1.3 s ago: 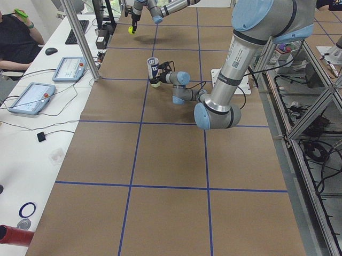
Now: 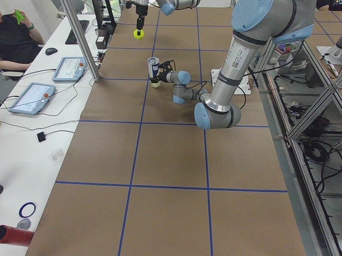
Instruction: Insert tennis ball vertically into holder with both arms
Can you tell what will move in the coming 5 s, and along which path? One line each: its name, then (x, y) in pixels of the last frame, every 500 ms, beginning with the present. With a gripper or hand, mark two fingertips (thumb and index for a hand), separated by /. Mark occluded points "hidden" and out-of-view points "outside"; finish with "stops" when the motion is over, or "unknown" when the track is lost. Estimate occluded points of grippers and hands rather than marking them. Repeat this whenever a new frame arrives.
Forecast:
yellow tennis ball: (139, 34) (146, 42) (153, 50) (154, 52) (154, 56) (154, 63) (155, 70) (155, 76) stops
green handheld object: (19, 17) (18, 17) (17, 17) (18, 16) (20, 16) (22, 17) (25, 18) (26, 19) (24, 19) (22, 19) (21, 19)
person's hand: (18, 16)/(15, 12) (17, 16)/(14, 12) (17, 15)/(14, 12) (18, 15)/(15, 12) (18, 16)/(15, 13) (19, 17)/(15, 13) (19, 17)/(15, 14) (19, 18)/(14, 15) (17, 17)/(11, 14) (15, 17)/(9, 12) (13, 17)/(8, 12)
robot's left gripper: (151, 79)/(160, 74) (151, 79)/(160, 74) (152, 79)/(160, 74) (152, 79)/(161, 75) (152, 80)/(160, 75) (151, 80)/(160, 75) (151, 79)/(160, 74) (152, 80)/(161, 75) (154, 82)/(163, 77) (159, 89)/(169, 84) (162, 98)/(172, 92)
robot's right gripper: (139, 36)/(141, 34) (146, 41)/(148, 40) (154, 52)/(155, 50) (154, 56)/(155, 53) (154, 56)/(155, 53) (154, 56)/(156, 52) (154, 55)/(156, 52) (153, 54)/(155, 51) (152, 53)/(154, 50) (151, 53)/(153, 49) (150, 46)/(152, 43)

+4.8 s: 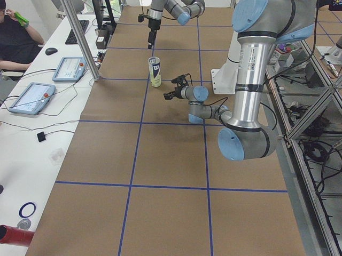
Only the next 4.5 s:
robot's left gripper: (164, 94)/(174, 89) (150, 106)/(160, 98) (126, 125)/(134, 115) (115, 145)/(124, 133) (110, 158)/(118, 144) (122, 187)/(132, 171) (128, 190)/(136, 172) (138, 182)/(145, 164) (140, 187)/(146, 168) (139, 186)/(146, 168)
robot's right gripper: (150, 50)/(152, 47) (149, 39)/(151, 36) (148, 28)/(149, 25) (152, 20)/(151, 15) (157, 16)/(156, 11) (162, 10)/(162, 5) (169, 8)/(169, 4) (170, 7)/(170, 3) stops

